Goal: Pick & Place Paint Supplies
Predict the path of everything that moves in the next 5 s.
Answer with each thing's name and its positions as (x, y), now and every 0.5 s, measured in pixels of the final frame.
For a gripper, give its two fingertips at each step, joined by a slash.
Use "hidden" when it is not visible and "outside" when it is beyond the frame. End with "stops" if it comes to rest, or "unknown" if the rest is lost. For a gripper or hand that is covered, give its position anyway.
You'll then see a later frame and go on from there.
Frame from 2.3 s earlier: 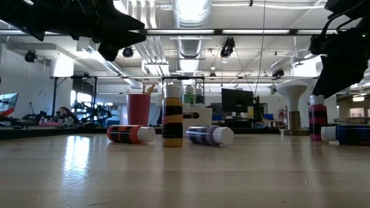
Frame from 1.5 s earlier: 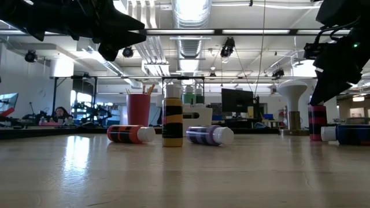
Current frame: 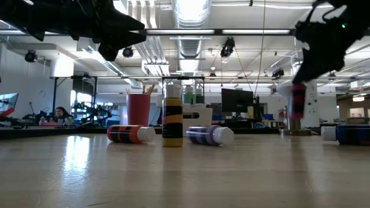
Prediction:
pink paint bottle: (298, 97) (266, 95) (235, 92) (208, 93) (205, 107) (205, 115) (205, 118) stops
robot's right gripper: (294, 85)/(297, 86) (251, 53)/(254, 55) (220, 58)/(223, 59) (207, 81)/(210, 82) (203, 97)/(206, 97) (203, 103)/(206, 103) (203, 107)/(205, 107) (202, 110)/(206, 110) (202, 108)/(208, 107) (200, 100)/(207, 99) (216, 77)/(220, 78)

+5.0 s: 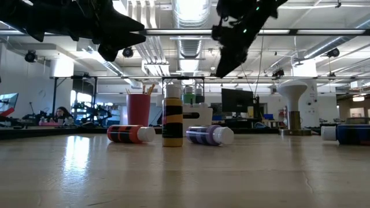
blue paint bottle: (351, 135) (351, 135) (351, 135) (351, 135) (351, 135) (351, 135) (351, 135) (351, 135) (351, 135) (349, 132) (335, 112)
robot's right gripper: (216, 77)/(220, 78) (271, 50)/(274, 56) (295, 64)/(299, 71) (316, 99)/(314, 102) (315, 115)/(310, 117) (318, 123)/(315, 123) (324, 129)/(322, 128) (334, 139)/(332, 137) (333, 142)/(332, 141) (332, 141)/(330, 141) (313, 114)/(313, 115)

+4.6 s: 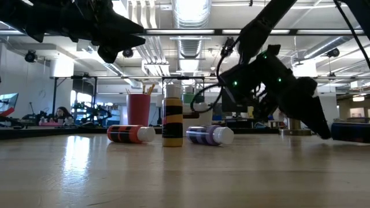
blue paint bottle: (348, 132) (332, 107) (309, 90) (262, 78) (226, 64) (214, 71) (203, 80) (195, 89) (197, 95) (199, 101) (202, 107)
robot's right gripper: (327, 138)/(326, 138) (309, 108)/(310, 109) (287, 85)/(289, 88) (250, 69)/(252, 72) (219, 51)/(220, 53) (207, 56)/(209, 58) (196, 67)/(199, 69) (189, 77)/(192, 78) (191, 81)/(194, 82) (195, 90)/(198, 90) (197, 97)/(201, 97)

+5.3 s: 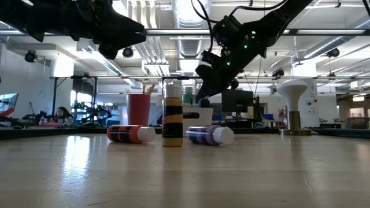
blue paint bottle: (203, 110) (203, 110) (205, 111) (205, 112) (206, 113) (204, 112) (203, 112) (202, 115) (202, 118) stops
robot's left gripper: (146, 38)/(144, 29) (146, 39)/(144, 29) (146, 38)/(144, 29) (146, 38)/(144, 28) (146, 38)/(144, 28) (146, 37)/(144, 27) (146, 38)/(144, 28) (146, 38)/(144, 28) (146, 38)/(144, 28) (145, 39)/(144, 29) (144, 45)/(143, 37)
robot's right gripper: (198, 97)/(202, 97) (198, 97)/(202, 97) (200, 100)/(204, 100) (201, 101)/(205, 102) (201, 103)/(206, 103) (200, 100)/(203, 101) (198, 99)/(202, 100) (196, 108)/(201, 109) (196, 107)/(203, 108) (199, 95)/(206, 96) (219, 56)/(224, 58)

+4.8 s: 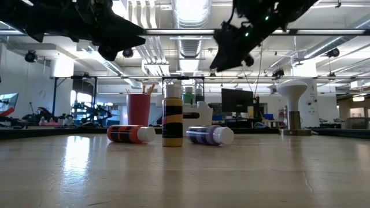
robot's left gripper: (145, 41)/(144, 31) (124, 46)/(123, 38) (111, 50)/(110, 43) (109, 59)/(108, 54) (104, 54)/(104, 51) (96, 63)/(96, 62) (90, 71)/(90, 72) stops
robot's right gripper: (210, 69)/(216, 71) (230, 59)/(233, 60) (238, 71)/(240, 71) (239, 74)/(240, 74) (239, 74)/(240, 74) (242, 80)/(243, 80) (240, 80)/(241, 80) (231, 68)/(233, 69) (221, 54)/(223, 58) (214, 37)/(215, 44) (204, 42)/(204, 51)

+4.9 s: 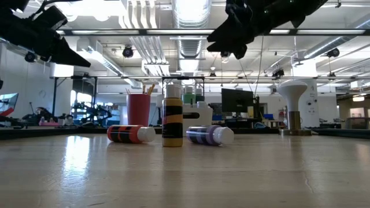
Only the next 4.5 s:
yellow paint bottle: (172, 116) (172, 116) (172, 116) (172, 116) (172, 116) (172, 116) (172, 116) (173, 116) (176, 89) (181, 64)
robot's right gripper: (207, 40)/(207, 49) (190, 58)/(191, 65) (192, 79)/(196, 85) (192, 65)/(192, 76) (182, 64)/(184, 75) (175, 82)/(178, 91) (167, 96)/(171, 101) (168, 97)/(170, 99) (170, 85)/(171, 87) (178, 49)/(180, 50)

